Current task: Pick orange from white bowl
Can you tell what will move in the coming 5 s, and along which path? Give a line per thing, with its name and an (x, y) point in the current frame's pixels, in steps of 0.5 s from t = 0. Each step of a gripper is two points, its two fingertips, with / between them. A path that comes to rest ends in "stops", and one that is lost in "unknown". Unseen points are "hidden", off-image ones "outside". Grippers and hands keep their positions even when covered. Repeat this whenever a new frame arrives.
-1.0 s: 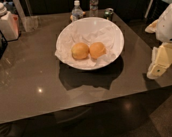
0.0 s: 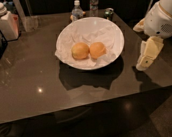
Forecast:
robot gripper: (139, 68)/(134, 29) (130, 63)/(127, 29) (130, 63)/(127, 29) (117, 60)/(112, 30) (110, 57)/(106, 34) (107, 54)/(104, 36) (107, 51)/(104, 30) (108, 49)/(105, 30) (109, 47)/(106, 29) (108, 43)/(106, 26) (105, 44)/(102, 28)

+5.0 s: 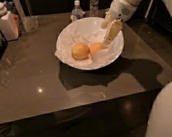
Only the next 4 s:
orange: (98, 50) (98, 50) (97, 52) (97, 53) (98, 52) (98, 52) (103, 48) (112, 47) (124, 48)
robot gripper: (105, 44)/(102, 28) (101, 50)/(98, 36) (99, 54)/(95, 43) (97, 57)/(93, 47) (97, 57)/(93, 47) (97, 58)/(93, 48) (98, 56)/(96, 41) (107, 56)/(105, 39) (117, 58)/(117, 38)

